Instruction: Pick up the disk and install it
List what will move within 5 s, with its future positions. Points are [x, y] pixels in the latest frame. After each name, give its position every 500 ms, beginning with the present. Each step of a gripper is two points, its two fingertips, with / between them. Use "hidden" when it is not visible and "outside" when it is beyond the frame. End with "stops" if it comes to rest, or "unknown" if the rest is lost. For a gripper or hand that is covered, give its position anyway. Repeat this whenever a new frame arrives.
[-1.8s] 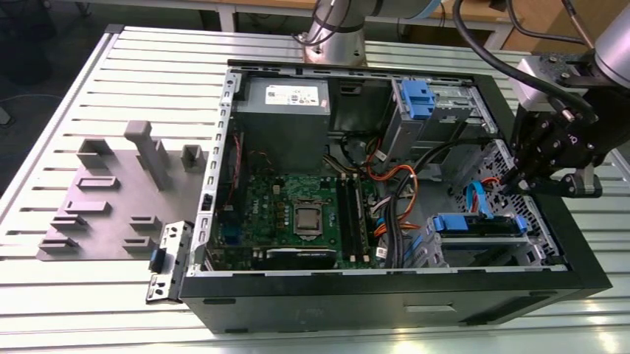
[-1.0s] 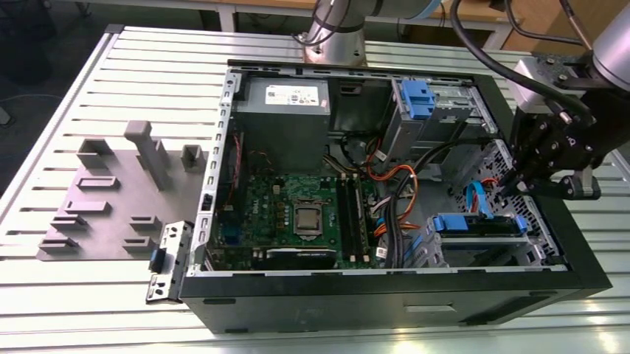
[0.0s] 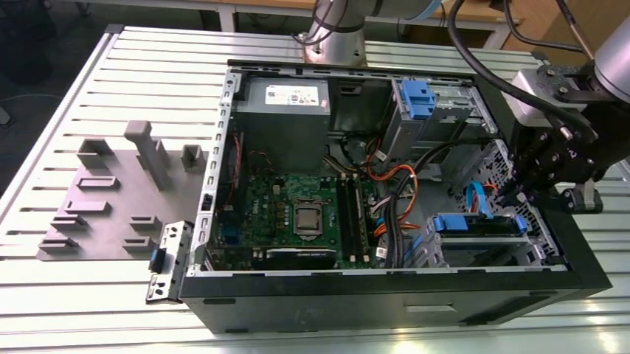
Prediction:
gripper: [509, 197]/[511, 202] [510, 200]/[512, 205] [510, 203]/[512, 208] [510, 205]/[512, 210] [511, 208]/[514, 213] [512, 209]/[514, 214] [512, 209]/[515, 214] [515, 207]/[517, 212] [517, 210]/[519, 216] stops

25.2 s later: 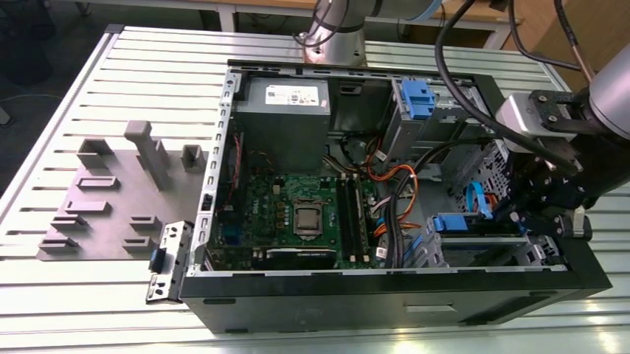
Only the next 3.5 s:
gripper: [504, 213]/[506, 219] [503, 215]/[505, 220] [503, 215]/[504, 220] [502, 212]/[505, 223] [502, 209]/[507, 225] [505, 206]/[510, 222] [510, 201]/[515, 218] [515, 196]/[520, 213]

